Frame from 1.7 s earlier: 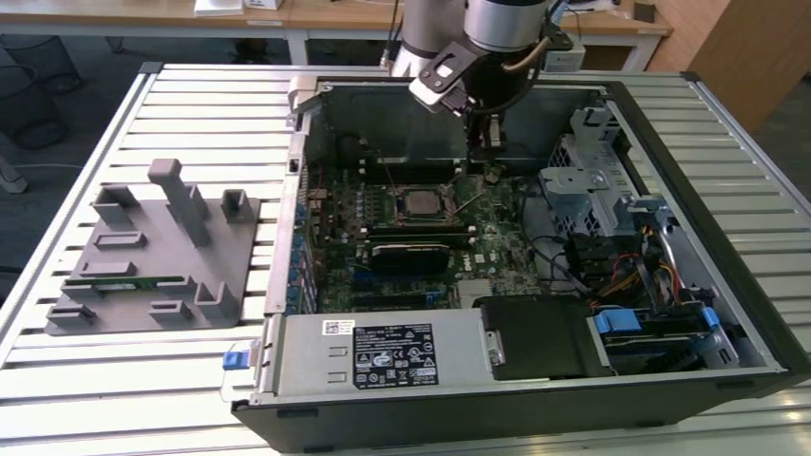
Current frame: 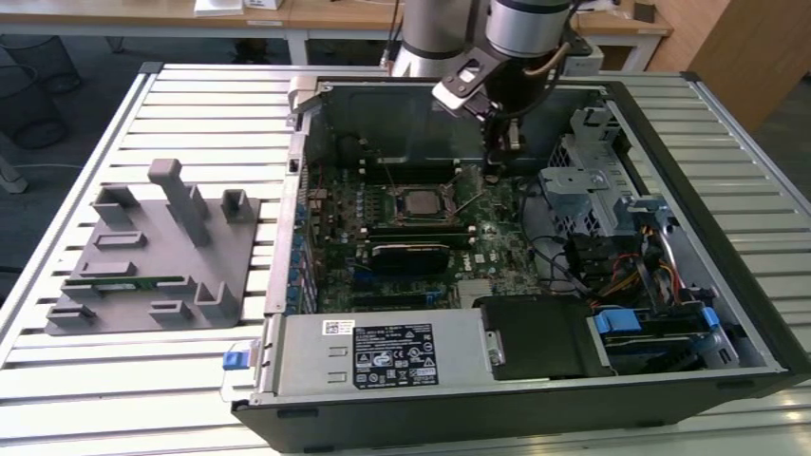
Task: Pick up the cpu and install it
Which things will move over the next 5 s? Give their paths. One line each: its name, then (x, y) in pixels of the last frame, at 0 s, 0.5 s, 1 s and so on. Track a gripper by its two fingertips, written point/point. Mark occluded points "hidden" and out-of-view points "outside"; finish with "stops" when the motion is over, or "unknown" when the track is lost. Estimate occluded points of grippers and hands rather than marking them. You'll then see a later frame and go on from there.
metal CPU socket locking lever: (469, 203) (469, 203) (469, 203) (469, 203) (464, 199) (458, 195) (453, 191) (448, 190) (443, 192) (438, 195) (434, 198)
gripper: (487, 180)/(487, 180) (492, 181)/(492, 181) (494, 185)/(494, 184) (493, 188)/(493, 188) (489, 190)/(489, 189) (483, 190)/(483, 189) (469, 190)/(469, 190) (456, 191)/(456, 191) (445, 192)/(445, 192) (435, 194)/(435, 193) (426, 196)/(426, 196)

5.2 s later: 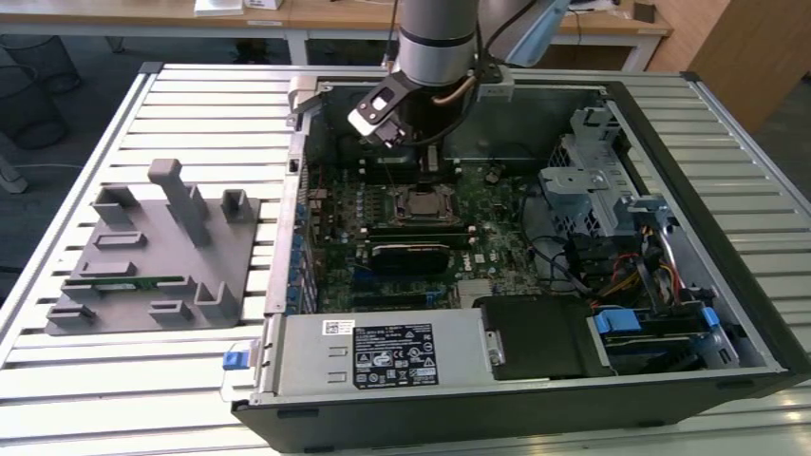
metal CPU socket locking lever: (432, 199) (429, 202) (426, 205) (424, 208) (423, 211) stops
gripper: (423, 198)/(423, 197) (418, 200)/(418, 200) (414, 203)/(414, 203) (411, 206)/(411, 205) (408, 208)/(408, 208) (408, 210)/(408, 210) (407, 212)/(407, 212) (410, 213)/(410, 212) (413, 212)/(413, 212) (413, 210)/(413, 210) (414, 206)/(414, 205)

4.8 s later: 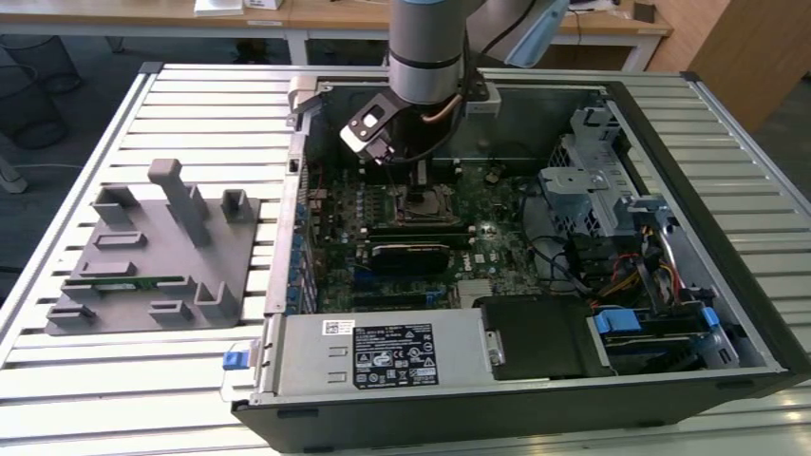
gripper: (413, 208)/(413, 208) (414, 202)/(414, 202) (419, 201)/(418, 201) (423, 201)/(423, 201) (424, 201)/(424, 201) (425, 201)/(425, 201) (425, 200)/(425, 200) (426, 195)/(425, 194) (427, 186)/(427, 186) (428, 177)/(428, 177) (427, 174)/(427, 173)

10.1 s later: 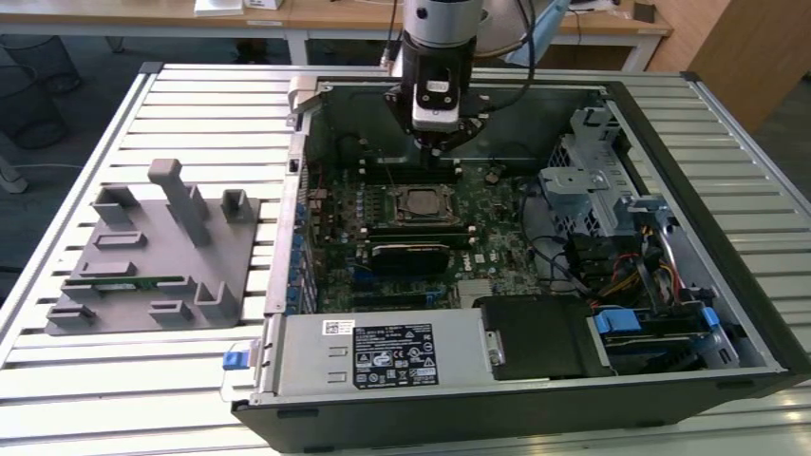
gripper: (428, 172)/(427, 172) (428, 172)/(427, 172) (428, 172)/(427, 172) (427, 172)/(427, 172) (427, 172)/(427, 172) (427, 172)/(427, 172) (427, 173)/(426, 172) (426, 173)/(426, 173) (418, 173)/(418, 173) (405, 174)/(405, 174) (395, 175)/(394, 175)

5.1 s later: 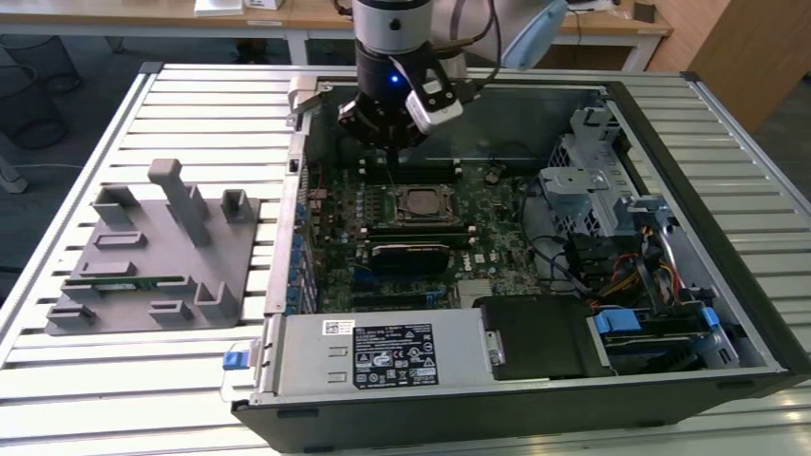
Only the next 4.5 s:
metal CPU socket locking lever: (387, 170) (387, 170) (387, 170) (387, 170) (387, 170) (387, 170) (393, 171) (401, 173) (409, 174) (417, 176)
gripper: (393, 175)/(392, 175) (383, 176)/(382, 176) (376, 176)/(376, 176) (372, 174)/(371, 174) (370, 170)/(369, 170) (371, 166)/(370, 166) (381, 164)/(380, 164) (397, 164)/(396, 164) stops

